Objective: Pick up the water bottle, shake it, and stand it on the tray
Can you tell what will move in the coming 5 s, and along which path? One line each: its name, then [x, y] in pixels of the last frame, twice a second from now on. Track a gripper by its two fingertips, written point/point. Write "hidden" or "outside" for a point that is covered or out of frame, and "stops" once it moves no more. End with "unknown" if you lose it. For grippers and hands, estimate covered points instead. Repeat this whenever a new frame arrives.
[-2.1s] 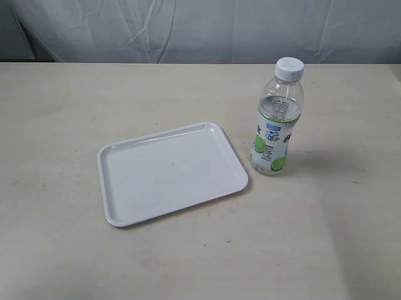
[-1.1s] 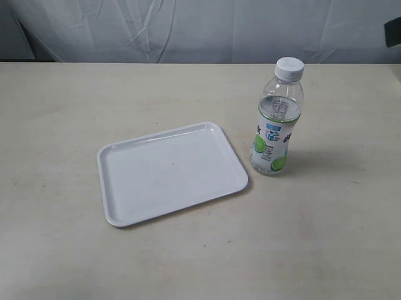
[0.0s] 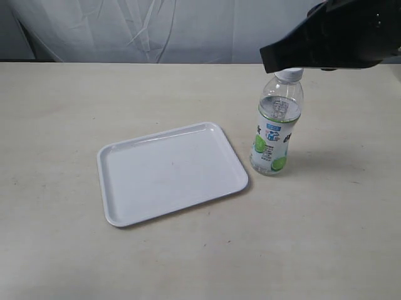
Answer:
clear water bottle with white cap: [277, 119] [277, 119] [277, 119] [277, 119] [277, 119] [277, 119] [277, 119] [277, 119] [277, 119] [276, 118] [262, 110]
robot's right gripper: [298, 49]/[298, 49] [304, 57]/[304, 57] [323, 67]/[324, 67] [291, 93]/[370, 56] [261, 133]/[326, 109] [258, 140]/[317, 118] [256, 147]/[311, 124] [251, 135]/[307, 116] [247, 120]/[306, 109] [254, 114]/[311, 109] [251, 114]/[290, 107]

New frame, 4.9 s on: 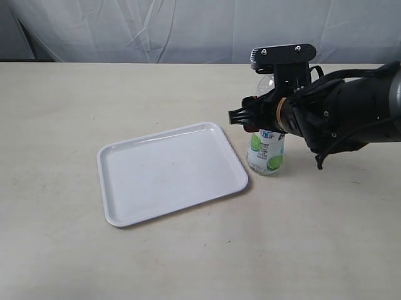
clear water bottle with white cap: [274, 116] [230, 93] [236, 100] [228, 108] [225, 115] [225, 111] [210, 105] [209, 83] [221, 108] [226, 112] [231, 75]
robot's right gripper: [252, 113]/[291, 107] [243, 89]/[286, 79] [243, 92]/[289, 79] [216, 112]/[259, 91] [217, 120]/[259, 95] [213, 124]/[254, 97] [173, 93]/[221, 73] [183, 129]/[227, 109] [205, 75]/[257, 57] [196, 140]/[238, 117] [201, 73]/[254, 53]

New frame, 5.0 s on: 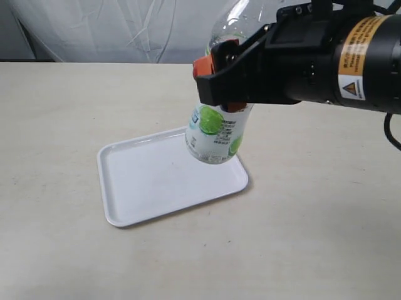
clear water bottle with white cap: [231, 72] [223, 111] [229, 91] [234, 86] [221, 105] [226, 86] [239, 86] [245, 96] [250, 106] [193, 94] [207, 85]
robot's right gripper: [202, 74]/[254, 54] [197, 118]/[242, 96] [200, 99]/[249, 78] [204, 79]/[255, 59] [195, 118]/[240, 96] [210, 90]/[260, 63] [151, 89]/[202, 65] [176, 102]/[225, 83] [222, 110]/[270, 86] [166, 100]/[211, 80] [185, 84]/[222, 74]

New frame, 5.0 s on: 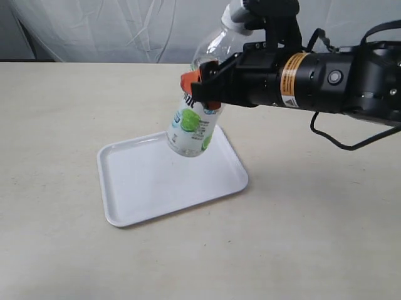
clear water bottle with white cap: [207, 85] [199, 121] [198, 127] [198, 133] stops
robot's right gripper: [185, 84]/[222, 74] [179, 122]/[210, 107] [180, 144]/[205, 119] [178, 142]/[208, 116] [174, 143]/[215, 117] [179, 155]/[224, 135] [211, 185]/[211, 185] [204, 271]/[204, 271] [219, 211]/[219, 211] outside outside

